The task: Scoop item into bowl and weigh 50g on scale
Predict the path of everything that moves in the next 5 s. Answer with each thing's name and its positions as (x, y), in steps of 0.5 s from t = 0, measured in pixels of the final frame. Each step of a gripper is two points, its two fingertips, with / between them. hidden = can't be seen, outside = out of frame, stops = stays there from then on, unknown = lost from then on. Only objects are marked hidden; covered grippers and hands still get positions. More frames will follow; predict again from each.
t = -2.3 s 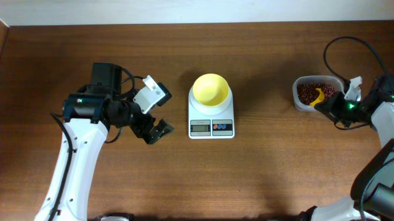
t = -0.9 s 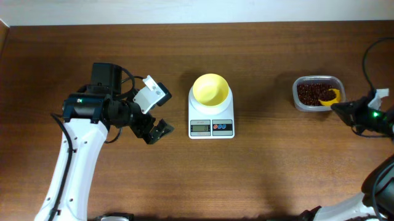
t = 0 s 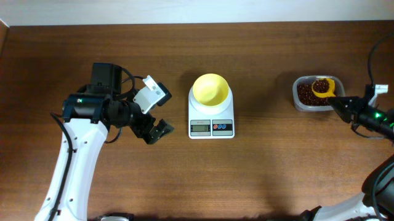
yellow plastic scoop: (331, 94) (307, 89) (264, 88) (242, 88) (239, 84) (235, 81) (234, 79) (232, 79) (231, 78) (230, 80) (225, 78)
right gripper: (328, 101)/(330, 98) (307, 96)/(309, 93) (265, 95)/(268, 91) (244, 95)/(246, 91) (240, 92)/(242, 88) (236, 88)/(238, 84) (235, 87)/(238, 83) stops

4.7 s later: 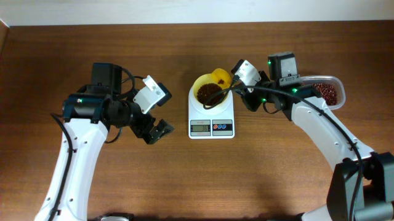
yellow plastic scoop: (229, 82) (223, 76) (318, 73) (313, 95) (319, 89) (272, 86) (227, 90) (225, 82) (219, 77) (222, 76) (237, 66)
right gripper: (233, 89)/(236, 86) (232, 88)/(235, 85) (319, 87)/(322, 84) (310, 104)/(313, 101) (314, 97)/(317, 94) (271, 94)/(274, 91) (229, 97)/(232, 94) (228, 91)/(231, 88) (224, 88)/(227, 85) (225, 88)/(228, 85) (239, 81)/(243, 79)

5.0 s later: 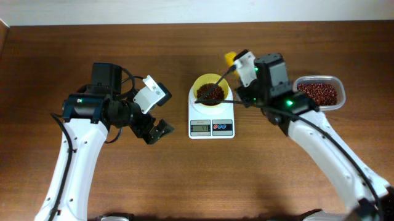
yellow plastic scoop: (237, 66) hidden (316, 94) (299, 90) (256, 86) (240, 82) (229, 80) (227, 83) (231, 80) (262, 77) (324, 80)
right gripper: (239, 81)/(243, 79) (314, 93)/(317, 91) (311, 102)/(315, 99) (297, 98)/(300, 95) (256, 93)/(259, 90) (239, 90)/(243, 87) (229, 89)/(233, 86) (227, 92)/(231, 89) (230, 89)/(233, 86) (259, 86)/(262, 82) (318, 89)/(321, 85)

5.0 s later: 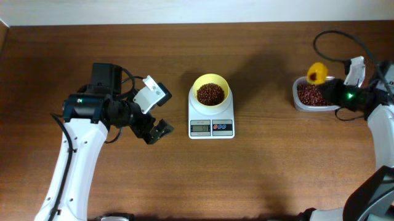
yellow plastic scoop: (324, 80) (355, 85) (299, 121) (280, 138) (279, 146) (280, 148) stops
right gripper: (318, 89)/(321, 85) (344, 93)/(347, 91) (294, 126)/(297, 123) (275, 144)/(277, 140) (288, 160)/(277, 143) (300, 166)/(279, 143) (297, 161)/(290, 145) (292, 151)/(307, 145) (287, 140)/(320, 143) (284, 132)/(317, 132) (285, 131)/(319, 131)

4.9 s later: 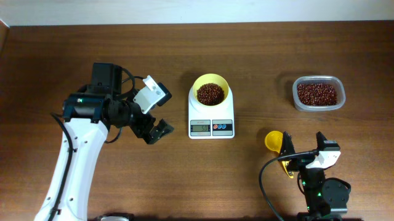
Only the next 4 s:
left gripper: (171, 96)/(173, 128) (166, 100)/(166, 133) (126, 168)/(148, 196) outside (86, 150)/(128, 150) (99, 135)/(136, 134) (104, 133)/(140, 133) (107, 133)/(142, 133) (110, 133)/(144, 134)

